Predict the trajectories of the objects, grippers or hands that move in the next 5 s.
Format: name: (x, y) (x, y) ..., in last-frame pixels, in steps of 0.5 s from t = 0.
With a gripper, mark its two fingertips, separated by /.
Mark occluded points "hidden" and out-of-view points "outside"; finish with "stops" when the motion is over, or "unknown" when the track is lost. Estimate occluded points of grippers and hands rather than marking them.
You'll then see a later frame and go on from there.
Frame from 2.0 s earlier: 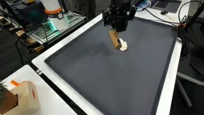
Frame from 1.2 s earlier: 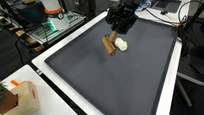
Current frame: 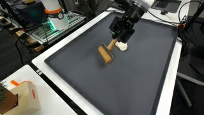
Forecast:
wooden dough roller: (108, 51) (111, 51) (117, 51) (122, 50) (123, 50) (125, 48) (127, 41) (125, 31) (120, 20) (115, 14) (114, 14)
black robot gripper: (113, 38)/(117, 41) (116, 37)/(120, 40) (121, 37)/(126, 39) (126, 36)/(130, 39) (127, 36)/(132, 38) (129, 34)/(133, 36) (129, 28)/(134, 30) (126, 18)/(131, 19) (120, 6)/(125, 6) (116, 1)/(121, 0) (116, 1)/(120, 0)

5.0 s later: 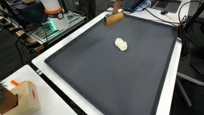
wooden dough roller: (114, 14) (118, 21) (120, 29) (120, 33) (120, 35) (119, 35) (118, 36) (119, 36) (124, 38) (125, 38) (119, 37)
black robot gripper: (116, 1)/(120, 0) (119, 11)/(123, 9) (120, 20)/(124, 18) (119, 26)/(123, 24) (118, 29)/(122, 26) (117, 29)/(122, 27) (117, 30)/(121, 27) (118, 30)/(122, 27) (123, 31)/(127, 29) (123, 32)/(127, 29) (118, 31)/(122, 28)

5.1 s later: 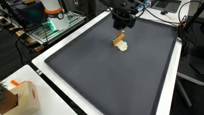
wooden dough roller: (118, 36) (122, 38) (126, 40) (123, 38) (120, 34) (120, 30) (121, 29) (123, 29) (125, 30) (128, 38) (125, 44)
black robot gripper: (118, 30)/(122, 28) (121, 31)/(125, 29) (124, 33)/(129, 31) (122, 32)/(126, 29) (120, 28)/(124, 25) (120, 22)/(124, 20) (121, 20)/(125, 19) (122, 20)/(127, 20) (124, 21)/(129, 21) (127, 27)/(132, 28) (125, 32)/(130, 33)

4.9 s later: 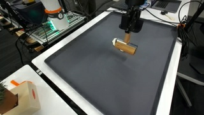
wooden dough roller: (126, 44) (120, 45) (115, 46) (115, 47) (114, 49) (112, 51) (112, 51) (114, 51) (119, 51) (125, 50) (130, 45)
black robot gripper: (126, 32)/(131, 33) (121, 32)/(125, 34) (118, 33)/(122, 35) (119, 34)/(123, 37) (117, 36)/(122, 38) (116, 37)/(121, 40) (117, 37)/(121, 40) (119, 37)/(123, 40) (123, 36)/(127, 38) (128, 35)/(133, 37) (132, 31)/(137, 33)

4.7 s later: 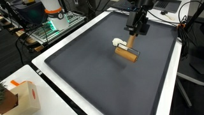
wooden dough roller: (128, 50) (132, 41) (131, 34) (129, 28) (128, 24) (127, 25) (127, 27) (127, 28) (127, 29) (128, 29) (130, 30)
black robot gripper: (131, 34)/(136, 36) (132, 29)/(137, 30) (130, 25)/(135, 26) (128, 22)/(132, 23) (125, 20)/(130, 21) (125, 22)/(130, 22) (125, 23)/(129, 24) (125, 25)/(129, 26) (125, 26)/(130, 27) (126, 26)/(131, 27) (128, 26)/(132, 28)

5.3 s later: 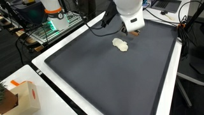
wooden dough roller: (131, 30) (131, 30) (130, 30) (127, 29) (125, 25) (122, 19) (120, 15) (120, 15) (120, 19) (119, 28) (118, 31)
black robot gripper: (129, 26)/(133, 28) (130, 25)/(134, 27) (129, 24)/(133, 26) (127, 22)/(131, 23) (125, 16)/(130, 17) (122, 9)/(127, 9) (120, 2)/(125, 1) (120, 1)/(125, 0) (120, 7)/(125, 6) (119, 21)/(123, 19) (117, 26)/(121, 23)

